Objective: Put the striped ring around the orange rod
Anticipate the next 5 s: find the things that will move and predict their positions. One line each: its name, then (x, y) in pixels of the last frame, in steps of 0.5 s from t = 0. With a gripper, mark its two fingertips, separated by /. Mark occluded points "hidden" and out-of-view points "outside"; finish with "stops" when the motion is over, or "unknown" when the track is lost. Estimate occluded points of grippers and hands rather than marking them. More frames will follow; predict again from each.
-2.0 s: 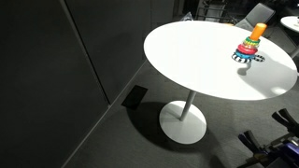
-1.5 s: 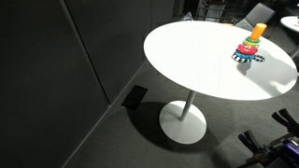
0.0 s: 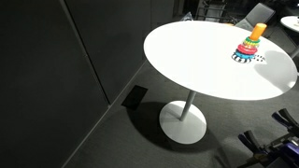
gripper: outside outside/(297, 37) outside/(286, 40) outside/(282, 40) outside/(280, 43) outside/(279, 44) (297, 44)/(277, 45) (291, 45)/(272, 47) (284, 50)/(266, 51) (279, 53)/(262, 54) (275, 54)/(258, 55)

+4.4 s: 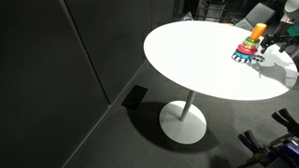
black and white striped ring: (258, 58) (258, 58) (258, 58) (258, 58) (258, 58) (258, 58) (258, 58) (259, 57) (263, 45) (265, 33) (266, 22)
gripper: (280, 52)/(262, 53) (275, 54)/(259, 55) (272, 54)/(256, 55) (270, 55)/(254, 57) (269, 57)/(253, 58) (268, 57)/(252, 59) (269, 59)/(253, 59) (264, 58)/(253, 58) (267, 48)/(255, 48) (271, 34)/(259, 34) (271, 23)/(260, 22)

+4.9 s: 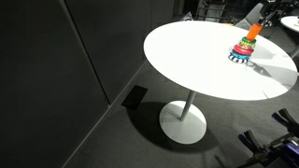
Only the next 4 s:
black and white striped ring: (266, 23) (264, 17) (263, 14) (262, 19) (260, 24) (256, 30) (252, 36) (249, 39) (249, 39)
gripper: (271, 24)/(260, 24) (270, 15)/(259, 15) (270, 16)/(259, 15) (269, 22)/(259, 22) (266, 25)/(256, 25) (264, 25)/(254, 26) (267, 26)/(254, 27) (272, 26)/(258, 28) (285, 21)/(270, 23)

